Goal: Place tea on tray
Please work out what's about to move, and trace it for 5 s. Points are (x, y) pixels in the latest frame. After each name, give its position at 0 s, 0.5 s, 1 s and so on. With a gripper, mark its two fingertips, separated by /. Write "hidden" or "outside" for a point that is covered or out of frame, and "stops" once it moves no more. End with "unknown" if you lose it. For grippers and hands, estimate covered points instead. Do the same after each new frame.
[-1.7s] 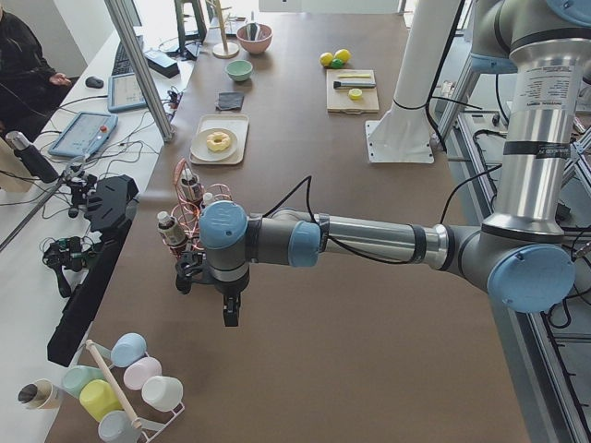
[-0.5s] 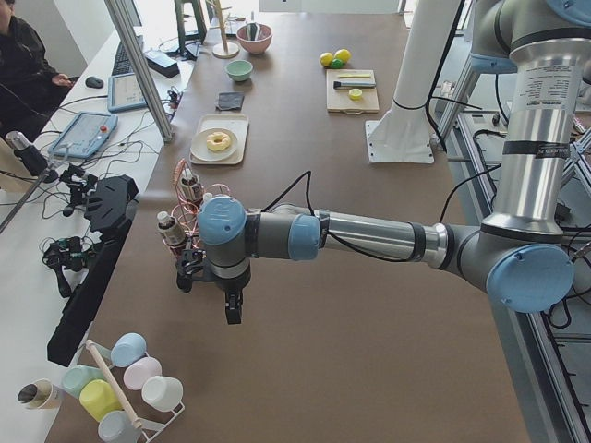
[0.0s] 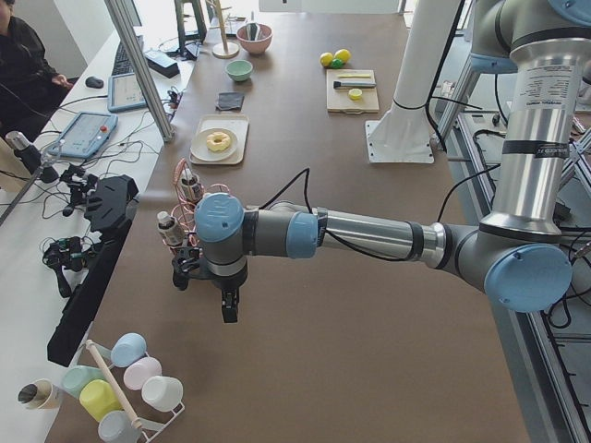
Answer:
robot's left gripper: (233, 317)/(235, 282) (233, 318)/(235, 283) (235, 319)/(236, 285) (235, 319)/(237, 285) (236, 319)/(237, 285) (235, 318)/(236, 284) (235, 318)/(237, 283) (236, 318)/(237, 283) (232, 308)/(235, 274) (220, 270)/(226, 240) (212, 218)/(224, 193)

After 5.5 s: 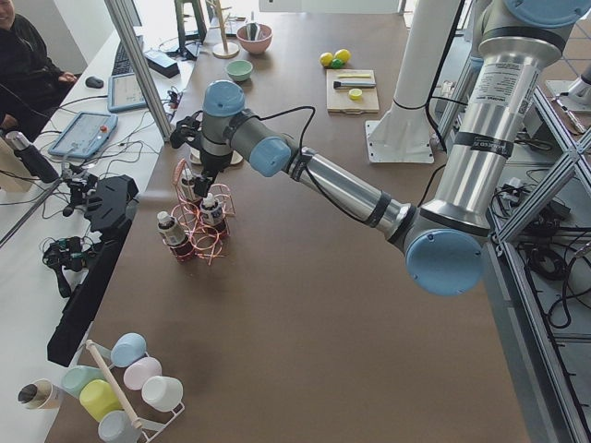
tea bottle with white cap: (214, 217) (214, 217) (214, 217) (214, 217) (214, 217) (214, 217) (214, 217) (214, 216) (213, 215) (215, 201) (217, 181)
robot's left gripper: (204, 196)/(219, 173) (210, 201)/(222, 177) (210, 194)/(216, 169) (210, 200)/(217, 177) (213, 204)/(220, 184) (210, 207)/(219, 189) (205, 207)/(214, 191) (203, 207)/(210, 193) (206, 205)/(210, 197) (201, 194)/(205, 185) (196, 161)/(200, 153)

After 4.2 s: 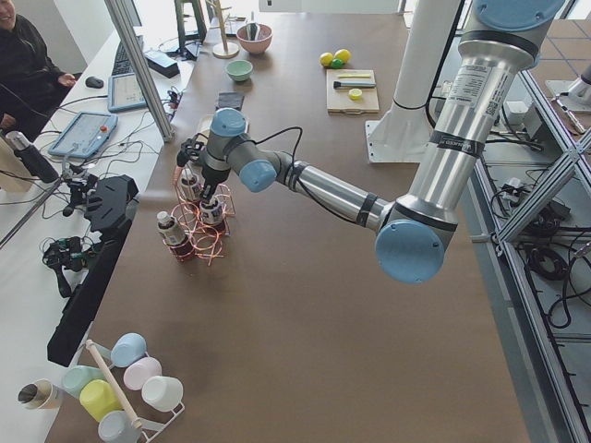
tea bottle with white cap: (213, 215) (215, 195) (217, 174) (229, 152) (261, 124) (284, 110) (298, 113) (301, 121) stops
robot's left gripper: (206, 203)/(210, 195) (199, 187)/(203, 178) (196, 153)/(200, 144) (223, 135)/(226, 127) (259, 104)/(261, 97) (282, 88)/(282, 82) (297, 94)/(297, 89) (298, 107)/(299, 102) (298, 109)/(300, 101) (293, 103)/(296, 88) (265, 123)/(268, 107)

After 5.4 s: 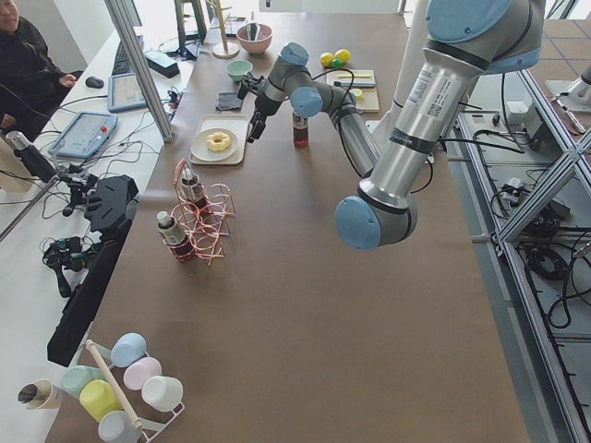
robot's left gripper: (249, 142)/(252, 125) (242, 168)/(244, 151) (239, 216)/(241, 196) (230, 274)/(238, 246) (243, 298)/(250, 267) (247, 304)/(253, 273) (242, 305)/(248, 274) (235, 301)/(242, 271) (231, 303)/(238, 272) (227, 305)/(235, 274) (225, 304)/(233, 273)
robot's right gripper: (267, 11)/(268, 5) (263, 13)/(264, 7) (265, 24)/(264, 17) (261, 43)/(258, 35) (260, 69)/(259, 60) (272, 75)/(271, 64) (291, 96)/(290, 83) (298, 104)/(296, 91) (296, 109)/(294, 96) (294, 110)/(293, 99) (296, 111)/(295, 101)

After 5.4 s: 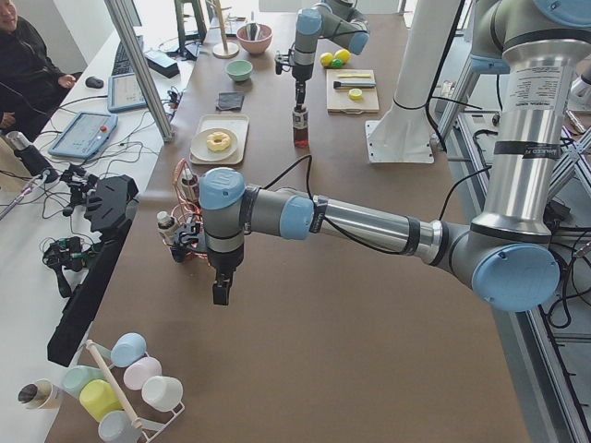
tea bottle with white cap: (301, 126) (298, 122) (291, 118) (265, 110) (239, 102) (218, 96) (219, 100) (220, 104) stops
robot's left gripper: (224, 303)/(231, 272) (224, 303)/(231, 272) (223, 302)/(230, 271) (218, 299)/(226, 268) (215, 296)/(224, 266) (212, 295)/(221, 265) (209, 296)/(218, 266) (208, 297)/(217, 267) (204, 296)/(214, 265) stops
robot's right gripper: (298, 112)/(297, 103) (298, 109)/(298, 105) (289, 99)/(289, 95) (257, 76)/(257, 72) (220, 69)/(221, 65) (212, 80)/(213, 76) (215, 88)/(216, 84) (216, 91)/(217, 87) (214, 89)/(215, 79) (223, 66)/(225, 54) (246, 37)/(247, 24)

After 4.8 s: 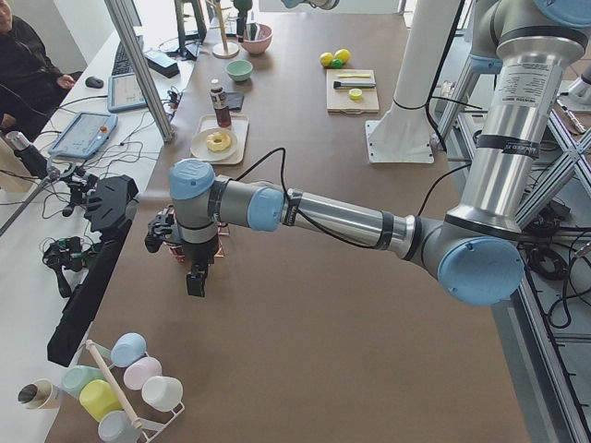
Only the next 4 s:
robot's left gripper: (200, 295)/(210, 265) (199, 292)/(209, 262) (201, 286)/(211, 256) (203, 284)/(212, 254) (214, 299)/(221, 268) (233, 325)/(236, 291) (237, 329)/(239, 295) stops
robot's right gripper: (240, 47)/(242, 34) (259, 20)/(258, 6) (282, 11)/(281, 0) stops

